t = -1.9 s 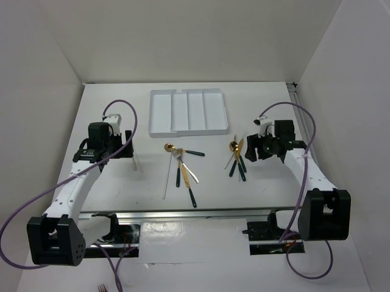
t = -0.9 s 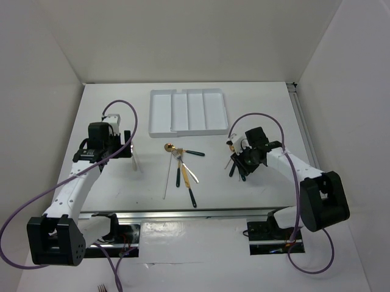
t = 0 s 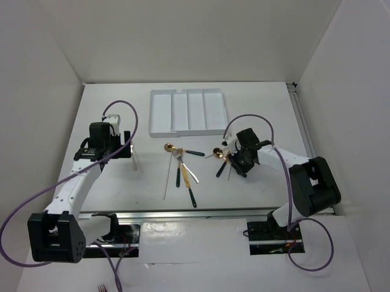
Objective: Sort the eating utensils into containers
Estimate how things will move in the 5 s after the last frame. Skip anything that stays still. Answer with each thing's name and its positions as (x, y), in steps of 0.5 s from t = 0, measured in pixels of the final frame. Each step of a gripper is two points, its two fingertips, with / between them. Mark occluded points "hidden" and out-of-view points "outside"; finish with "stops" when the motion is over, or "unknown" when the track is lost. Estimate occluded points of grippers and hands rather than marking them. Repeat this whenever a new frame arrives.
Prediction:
gold spoon with green handle: (230, 163) (232, 156) (225, 129) (212, 102) (213, 109) (211, 112) stops
robot's left gripper: (109, 150)/(129, 150) (108, 150)/(128, 151) (105, 148)/(126, 148) (101, 143)/(122, 141) (100, 140)/(121, 138) (102, 142)/(122, 140) (104, 145)/(125, 144) stops
robot's right gripper: (238, 173)/(241, 170) (239, 170)/(240, 169) (232, 140)/(233, 139) (212, 111)/(214, 111) (214, 120)/(215, 121) (209, 118)/(217, 117) (190, 139)/(191, 127) (193, 151)/(192, 140) (192, 152)/(191, 142) (193, 151)/(192, 146) (193, 148)/(193, 146)

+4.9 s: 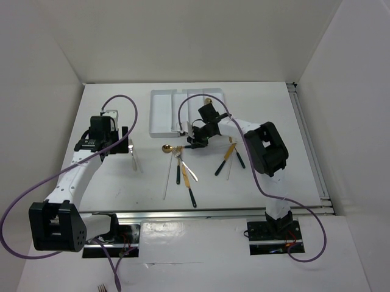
gold spoon with green handle: (182, 147) (182, 136) (180, 135) (176, 135) (199, 110) (214, 107) (214, 112) stops
gold fork with green handle: (179, 165) (177, 151) (176, 150) (170, 159) stops
large silver fork: (185, 165) (182, 169) (176, 175) (173, 178) stops
robot's left gripper: (103, 147)/(124, 147) (105, 147)/(125, 146) (106, 146)/(126, 146) (106, 146)/(127, 146) (107, 146)/(127, 145) (109, 147)/(129, 146) (109, 145)/(129, 144) (109, 144)/(129, 143) (125, 148)/(144, 148) (153, 156)/(170, 155) (163, 165)/(177, 163)
robot's right gripper: (192, 148)/(192, 146) (196, 141)/(196, 138) (192, 135)/(193, 132) (181, 140)/(182, 137) (191, 122)/(193, 119) (222, 110)/(224, 110) (217, 120)/(219, 121) (214, 116)/(220, 120) (211, 104)/(223, 105) (219, 104)/(231, 104) (227, 107)/(239, 107)

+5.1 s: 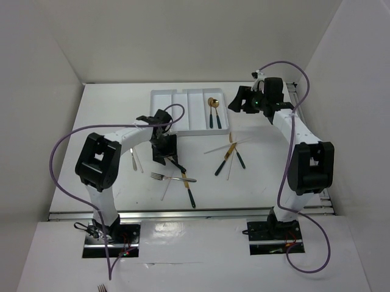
gold fork with green handle: (169, 159) (169, 159) (169, 158) (160, 142) (153, 119) (148, 100) (165, 101) (168, 103) (162, 107) (156, 112) (154, 114)
robot's left gripper: (165, 164)/(178, 162) (167, 163)/(178, 161) (171, 160)/(171, 160) (161, 144)/(161, 144) (176, 106)/(176, 106) (149, 104)/(149, 104) (167, 105)/(167, 105) (166, 103)/(166, 103) (160, 109)/(160, 109) (156, 115)/(164, 114) (165, 124)/(176, 125)
robot's right gripper: (229, 106)/(241, 107) (233, 107)/(245, 109) (237, 108)/(247, 109) (232, 113)/(242, 113) (229, 114)/(239, 113) (230, 117)/(240, 116) (230, 117)/(239, 116) (230, 117)/(240, 116) (230, 117)/(239, 117) (229, 118)/(240, 117) (229, 125)/(240, 123)

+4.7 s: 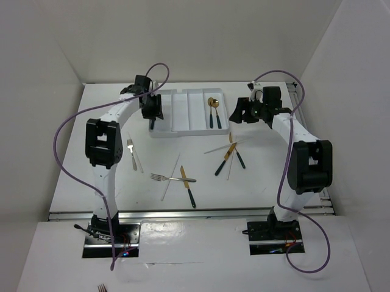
large silver fork: (173, 178) (173, 178) (173, 178) (173, 178) (173, 178) (173, 177) (168, 160) (164, 143) (160, 126) (155, 111) (159, 103)
robot's left gripper: (156, 119)/(164, 118) (167, 136)/(178, 138) (162, 171)/(171, 176) (145, 171)/(150, 172) (147, 175)/(152, 175) (149, 177)/(153, 176) (155, 178)/(155, 178) (149, 152)/(149, 152) (142, 126)/(142, 126) (144, 110)/(144, 110) (147, 85)/(147, 85)
robot's right gripper: (230, 119)/(240, 118) (228, 125)/(239, 123) (229, 128)/(240, 124) (229, 132)/(240, 127) (229, 132)/(240, 127) (229, 132)/(240, 127) (229, 132)/(238, 128) (214, 139)/(222, 130) (200, 148)/(204, 134) stops

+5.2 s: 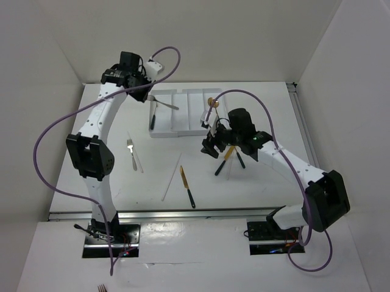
large silver fork: (161, 102) (175, 133) (182, 142) (188, 144) (186, 138) (181, 123) (172, 111) (159, 99) (159, 108) (158, 115) (155, 116)
robot's left gripper: (147, 98)/(147, 98) (152, 122)/(152, 122) (166, 140)/(166, 140) (170, 135)/(170, 135) (170, 135)/(170, 136) (117, 108)/(139, 113) (107, 122)/(129, 123) (107, 127)/(130, 128) (106, 127)/(129, 128) (107, 138)/(129, 138) (119, 157)/(132, 156)
robot's right gripper: (201, 150)/(207, 135) (199, 146)/(205, 130) (187, 138)/(192, 120) (183, 151)/(183, 137) (187, 148)/(187, 148) (180, 140)/(180, 140) (174, 118)/(174, 118) (155, 94)/(155, 94) (157, 113)/(157, 113) (155, 110)/(160, 112) (169, 92)/(175, 91)

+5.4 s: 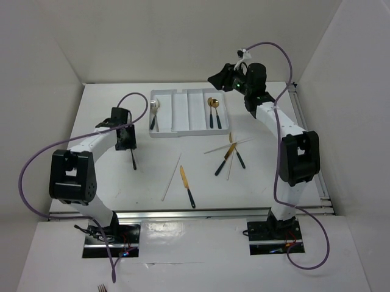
small silver fork: (132, 155) (131, 153) (129, 151) (139, 128) (160, 100) (165, 113) stops
robot's left gripper: (125, 149)/(134, 148) (126, 148)/(132, 147) (129, 147)/(129, 147) (132, 125)/(132, 125) (164, 97)/(164, 97) (165, 108)/(168, 108) (156, 114)/(168, 113) (146, 114)/(161, 115) (129, 132)/(147, 132) (104, 132)/(125, 129) (97, 137)/(120, 134)
robot's right gripper: (208, 79)/(214, 78) (221, 82)/(226, 82) (225, 82)/(230, 82) (225, 90)/(230, 91) (226, 101)/(233, 101) (232, 102)/(239, 101) (231, 127)/(239, 127) (213, 152)/(219, 150) (201, 189)/(205, 183) (196, 202)/(202, 195) (189, 199)/(195, 193)

